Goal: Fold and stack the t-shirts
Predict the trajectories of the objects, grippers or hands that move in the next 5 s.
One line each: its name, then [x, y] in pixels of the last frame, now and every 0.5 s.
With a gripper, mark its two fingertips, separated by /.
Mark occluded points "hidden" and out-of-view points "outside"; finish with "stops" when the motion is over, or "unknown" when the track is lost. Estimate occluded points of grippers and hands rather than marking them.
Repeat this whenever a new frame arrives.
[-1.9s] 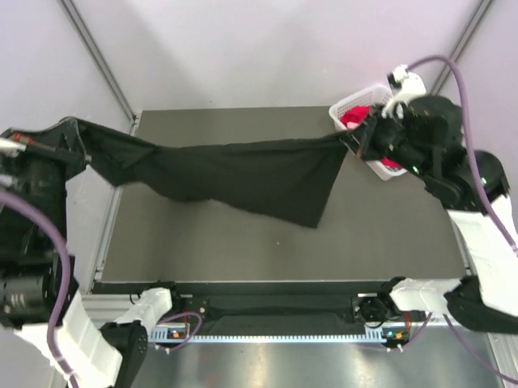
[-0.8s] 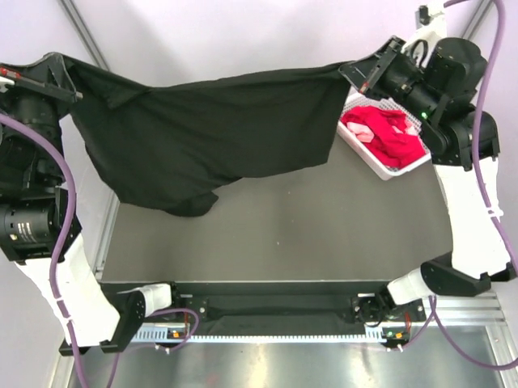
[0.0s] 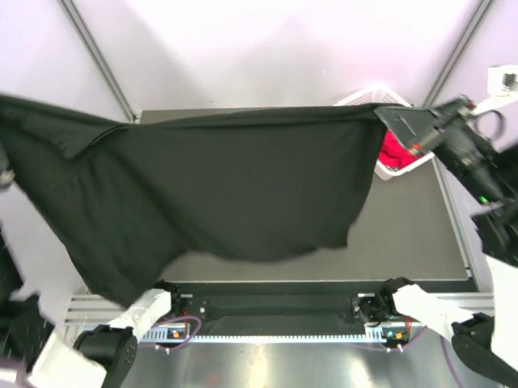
black t-shirt: [182, 186] [234, 224] [245, 207] [251, 196] [253, 196] [253, 203] [253, 205] [254, 209] stops
robot's left gripper: outside [173, 107]/[173, 107] [188, 121]/[188, 121] [191, 119]/[191, 119] [189, 136]/[189, 136] [186, 148]/[186, 148] [186, 161]/[186, 161] [186, 183]/[186, 183] [187, 198]/[187, 198] [167, 199]/[180, 188] [168, 185]/[177, 177]
robot's right gripper: [378, 103]/[378, 103] [317, 139]/[317, 139] [312, 132]/[312, 132] [321, 125]/[322, 125] [321, 124]/[321, 124] [323, 143]/[323, 143] [328, 147]/[328, 147] [330, 160]/[330, 160] [333, 166]/[334, 167] [337, 164]/[345, 166] [327, 147]/[334, 148]

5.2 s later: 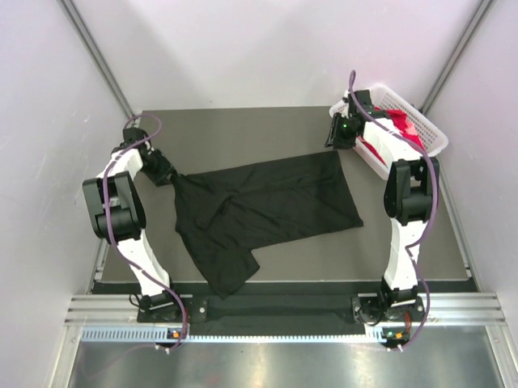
robot's left gripper: [171, 182]/[178, 175] [169, 180]/[169, 180] [159, 187]/[166, 179] [175, 192]/[181, 186] [188, 202]/[194, 197] [190, 207]/[195, 202] [190, 207]/[195, 203] [188, 210]/[194, 205] [213, 201]/[217, 200] [212, 210]/[218, 210] [211, 210]/[214, 210]
robot's right gripper: [325, 146]/[332, 148] [320, 145]/[326, 147] [316, 155]/[323, 156] [323, 164]/[330, 165] [325, 176]/[331, 177] [326, 172]/[329, 172] [329, 167]/[330, 167] [331, 167]/[335, 168] [319, 167]/[325, 168] [323, 186]/[329, 186] [323, 184]/[330, 184]

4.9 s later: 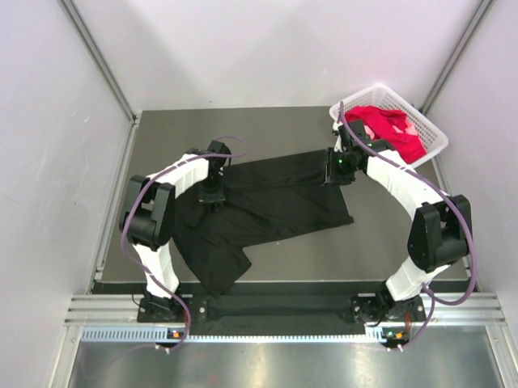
robot's left gripper: [210, 209]/[216, 209] [214, 206]/[214, 206] [218, 209]/[218, 209] [220, 205]/[224, 204] [219, 212]/[226, 211] [218, 210]/[224, 209] [223, 201]/[223, 201] [215, 203]/[224, 203] [210, 209]/[213, 209] [196, 212]/[208, 207] [206, 265]/[215, 260]
robot's right gripper: [323, 184]/[330, 184] [323, 186]/[330, 187] [323, 190]/[330, 191] [324, 193]/[331, 193] [326, 197]/[333, 197] [327, 197]/[333, 197] [326, 197]/[333, 197] [326, 197]/[333, 198] [325, 197]/[332, 197] [328, 208]/[335, 208] [331, 221]/[339, 221]

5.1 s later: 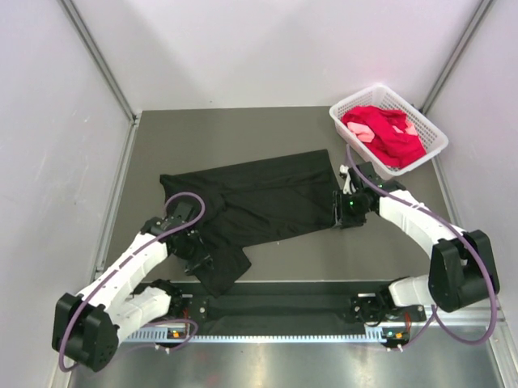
black t-shirt: [245, 209] [245, 209] [245, 209] [245, 209] [245, 209] [251, 201] [254, 195] [252, 190] stops
white basket of red and pink clothes: [388, 131] [388, 131] [388, 131] [388, 131] [388, 131] [388, 131] [389, 131] [391, 130] [395, 130] [399, 130] [401, 130]
robot's left gripper: [202, 273]/[211, 267] [194, 272]/[202, 265] [199, 270]/[202, 267] [202, 266]/[202, 266] [200, 262]/[200, 262] [200, 228]/[200, 228] [188, 201]/[188, 201] [187, 186]/[187, 186] [183, 185]/[183, 185] [182, 187]/[182, 187] [177, 188]/[186, 183]
robot's right gripper: [332, 226]/[340, 226] [333, 223]/[341, 223] [340, 219]/[348, 221] [349, 222]/[357, 225] [348, 222]/[349, 222] [348, 211]/[348, 211] [344, 201]/[344, 201] [339, 188]/[339, 188] [337, 182]/[337, 182] [333, 175]/[333, 175] [330, 171]/[334, 173]

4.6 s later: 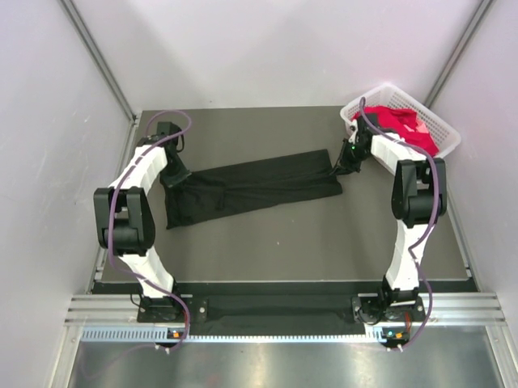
robot's left gripper: [181, 187]/[181, 187] [176, 187]/[188, 179] [167, 211]/[177, 203] [169, 224]/[173, 219] [167, 232]/[173, 224] [168, 233]/[172, 228] [169, 230]/[169, 230] [165, 229]/[165, 229] [161, 229]/[161, 229] [155, 229]/[160, 224] [161, 216]/[164, 213]
robot's right gripper: [332, 174]/[333, 174] [330, 170]/[336, 172] [326, 178]/[335, 180] [327, 195]/[337, 198] [328, 194]/[339, 197] [329, 191]/[341, 194] [332, 191]/[343, 195] [335, 192]/[335, 192] [338, 206]/[338, 206] [340, 209]/[346, 210] [334, 191]/[339, 192]

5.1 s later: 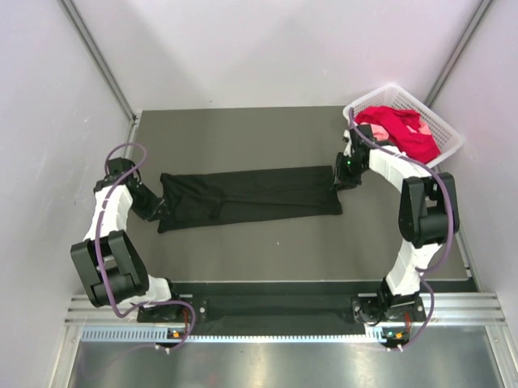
robot's left gripper: [164, 216]/[167, 213] [176, 215]/[180, 212] [196, 222]/[202, 217] [212, 215]/[219, 212] [213, 219]/[223, 214] [166, 213]/[177, 202] [165, 236]/[174, 220] [167, 238]/[176, 222] [166, 240]/[173, 226] [166, 229]/[168, 225] [162, 213]/[162, 213]
robot's right gripper: [331, 188]/[336, 189] [330, 187]/[334, 188] [332, 174]/[342, 175] [332, 188]/[342, 189] [330, 196]/[340, 197] [329, 198]/[339, 200] [336, 209]/[348, 212] [335, 210]/[342, 212] [335, 210]/[339, 212] [335, 212]/[336, 213] [323, 230]/[323, 230]

